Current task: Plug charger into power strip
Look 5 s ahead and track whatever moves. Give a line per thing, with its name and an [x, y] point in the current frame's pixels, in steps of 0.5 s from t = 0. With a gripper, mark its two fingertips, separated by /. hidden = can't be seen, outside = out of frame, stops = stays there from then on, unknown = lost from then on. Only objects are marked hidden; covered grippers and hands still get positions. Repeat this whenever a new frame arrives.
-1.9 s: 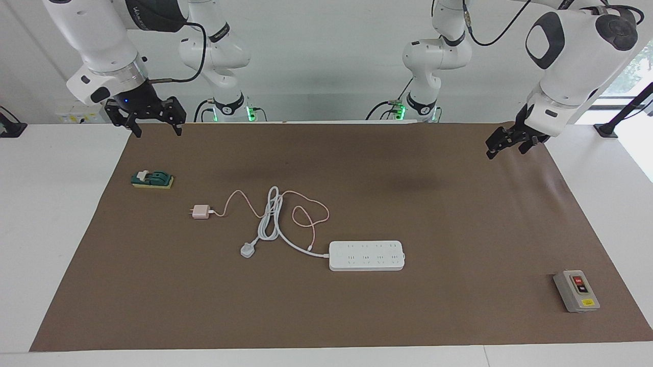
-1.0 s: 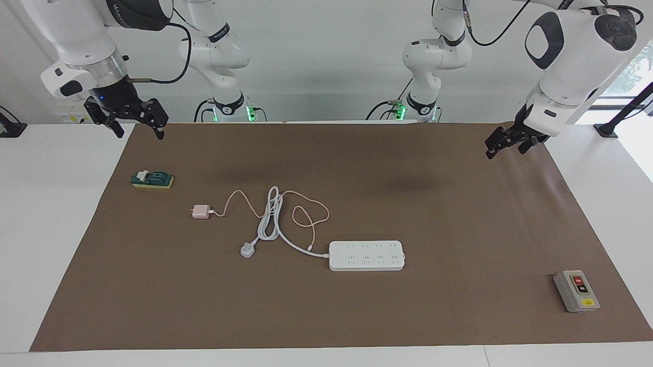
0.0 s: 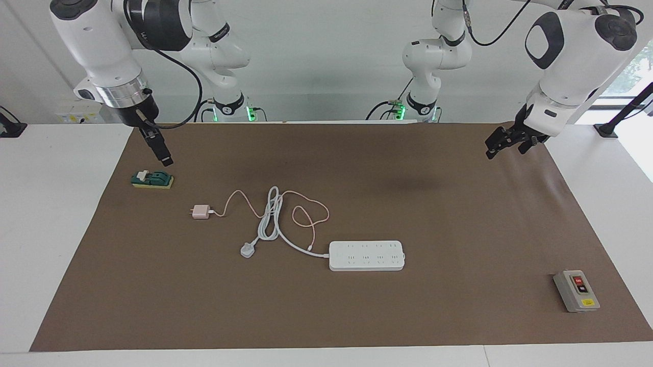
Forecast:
robot's left gripper: [491, 155]/[521, 150] [491, 155]/[521, 150] [484, 155]/[514, 151] [459, 152]/[492, 150] [466, 156]/[499, 155] [456, 170]/[483, 175] [448, 178]/[457, 188] [434, 195]/[432, 204] [423, 199]/[416, 214] [420, 201]/[412, 217] [416, 202]/[407, 218]
robot's right gripper: [156, 142]/[168, 163] [161, 154]/[166, 178] [173, 177]/[173, 203] [182, 183]/[178, 210] [182, 189]/[176, 215] [190, 193]/[184, 218] [194, 194]/[187, 219] [197, 198]/[193, 224] [195, 203]/[192, 229] [200, 200]/[199, 225] [199, 198]/[199, 223]

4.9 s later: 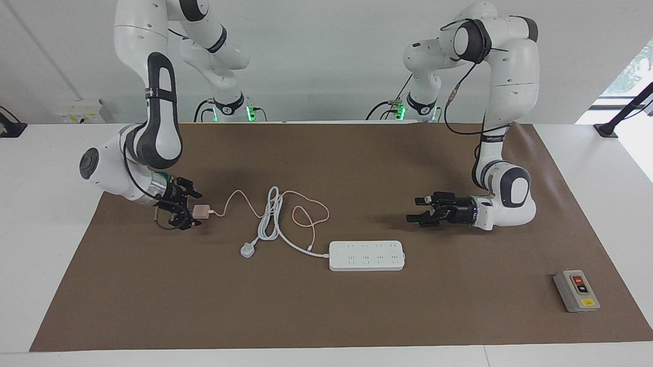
pink charger with cable: [201, 212] [201, 212] [201, 212] [201, 212] [201, 212] [201, 212] [201, 211] [200, 212] [196, 217] [212, 216] [255, 206]
robot's right gripper: [200, 199]/[199, 224] [201, 198]/[200, 222] [201, 200]/[199, 224] [202, 199]/[200, 223] [200, 200]/[197, 224] [200, 201]/[197, 224] [204, 208]/[202, 220] [205, 208]/[203, 220] [197, 215]/[193, 227] [212, 215]/[208, 227] [260, 202]/[259, 215]

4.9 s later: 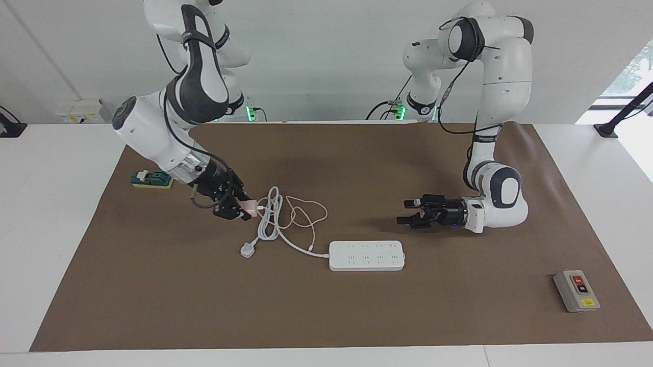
pink charger with cable: [248, 208] [295, 195] [329, 188] [341, 189] [351, 192] [353, 193] [354, 194] [356, 193] [358, 192] stops
robot's left gripper: [406, 205]/[399, 220] [397, 201]/[392, 216] [384, 196]/[380, 211] [376, 190]/[374, 207] [371, 187]/[370, 206] [368, 184]/[367, 204] [362, 185]/[361, 201] stops
robot's right gripper: [251, 205]/[249, 218] [297, 193]/[297, 205] [331, 183]/[332, 195] [342, 186]/[343, 198] [350, 189]/[351, 201] [352, 190]/[352, 203] [354, 190]/[354, 203] [354, 190]/[354, 203] [358, 188]/[358, 201] stops

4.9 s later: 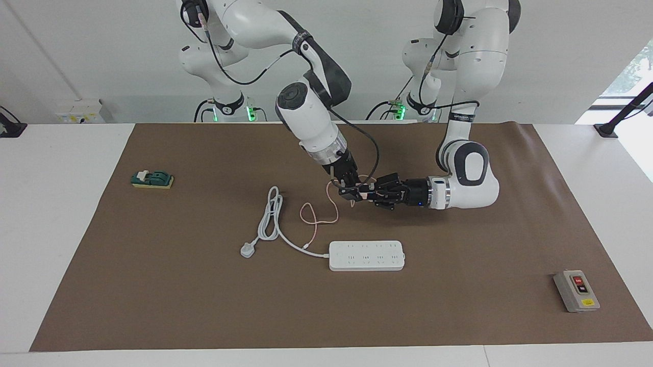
pink charger with cable: [360, 192] [367, 189] [390, 190] [388, 203] [387, 218] [397, 221] [401, 227] [398, 234] [396, 238] stops
robot's left gripper: [362, 190]/[361, 196] [368, 187]/[368, 193] [393, 188]/[396, 196] [386, 199]/[391, 208] [386, 214]/[390, 223] [395, 216]/[398, 225] [401, 221]/[404, 230] [397, 230]/[400, 238] [395, 235]/[399, 243] stops
robot's right gripper: [359, 188]/[359, 200] [356, 182]/[356, 206] [340, 183]/[337, 209] [302, 185]/[305, 211] [273, 191]/[286, 211] [217, 194]/[241, 206] [167, 157]/[202, 159] [149, 146]/[186, 148] [151, 145]/[188, 146] stops

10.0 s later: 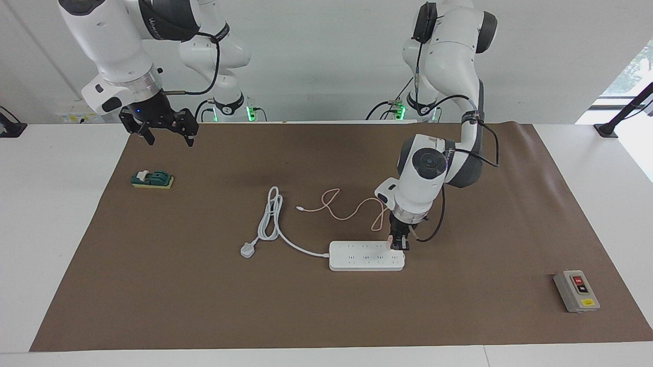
robot's left gripper: [393, 238]/[394, 247] [391, 235]/[395, 257] [389, 226]/[396, 253] [379, 199]/[394, 225] [396, 181]/[420, 203] [460, 171]/[489, 190] [496, 165]/[526, 165] [504, 160]/[536, 156] [499, 152]/[530, 148] [498, 138]/[530, 134] [492, 142]/[524, 139]

